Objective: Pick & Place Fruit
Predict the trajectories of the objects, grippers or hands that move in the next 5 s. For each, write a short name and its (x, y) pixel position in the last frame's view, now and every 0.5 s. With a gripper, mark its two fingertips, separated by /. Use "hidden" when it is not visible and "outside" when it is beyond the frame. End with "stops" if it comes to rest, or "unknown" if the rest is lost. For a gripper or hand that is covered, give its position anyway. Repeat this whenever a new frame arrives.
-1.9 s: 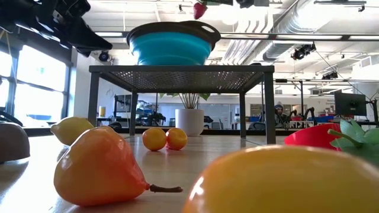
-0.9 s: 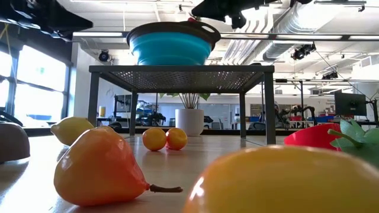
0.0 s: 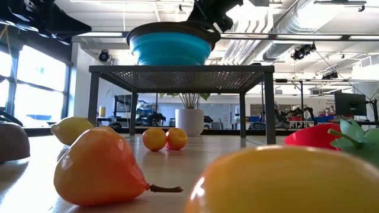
robot's right gripper: (182, 33)/(182, 33) (182, 33)/(187, 36) outside outside (307, 14)/(307, 14) (369, 41)/(369, 41) outside outside outside outside outside

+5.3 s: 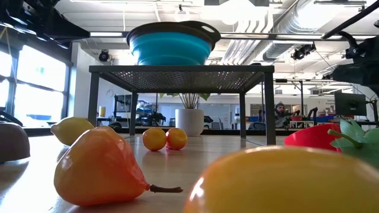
small red strawberry: hidden hidden hidden hidden hidden (319, 93) (285, 49) hidden hidden hidden hidden
robot's right gripper: outside outside outside outside outside (335, 90)/(335, 90) (297, 47)/(297, 48) (277, 35)/(277, 35) (232, 3)/(232, 3) (205, 6)/(205, 6) (201, 4)/(201, 5)

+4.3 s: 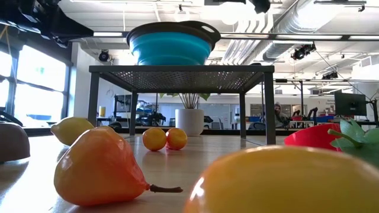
small red strawberry: hidden hidden (188, 3) (178, 15) hidden hidden hidden hidden hidden hidden hidden
robot's left gripper: (94, 34)/(94, 34) (94, 34)/(94, 34) (94, 34)/(94, 34) (93, 37)/(93, 37) (93, 38)/(93, 38) (93, 38)/(93, 38) (93, 38)/(93, 38) (93, 38)/(93, 38) (92, 40)/(92, 40) (91, 43)/(91, 43) (91, 43)/(91, 43)
robot's right gripper: outside (201, 5)/(201, 6) (197, 7)/(197, 7) (188, 27)/(188, 27) (196, 42)/(196, 42) (195, 39)/(198, 42) (229, 5)/(229, 5) (304, 21)/(304, 21) (319, 32)/(319, 32) (370, 72)/(370, 72) outside

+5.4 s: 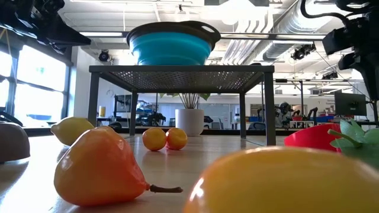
red strawberry: hidden hidden hidden hidden hidden hidden (346, 91) (310, 56) (257, 20) (216, 18) (184, 15)
robot's right gripper: outside/(377, 102) outside outside outside outside outside (349, 104)/(349, 104) (300, 50)/(300, 50) outside outside (188, 8)/(188, 8)

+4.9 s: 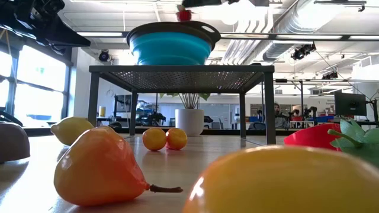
robot's right gripper: (185, 4)/(185, 4) (192, 25)/(192, 25) (193, 25)/(193, 25) (192, 26)/(194, 27) (193, 12)/(194, 13) outside (281, 34)/(281, 34) (355, 44)/(355, 44) outside outside outside

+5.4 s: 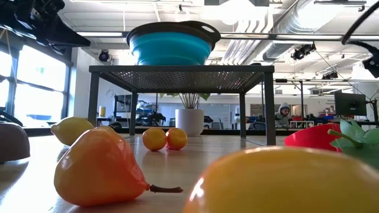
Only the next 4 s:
small red pear: hidden hidden hidden hidden hidden hidden hidden (213, 1) (194, 4)
robot's right gripper: outside outside outside outside outside (277, 53)/(280, 67) outside/(212, 12) outside outside

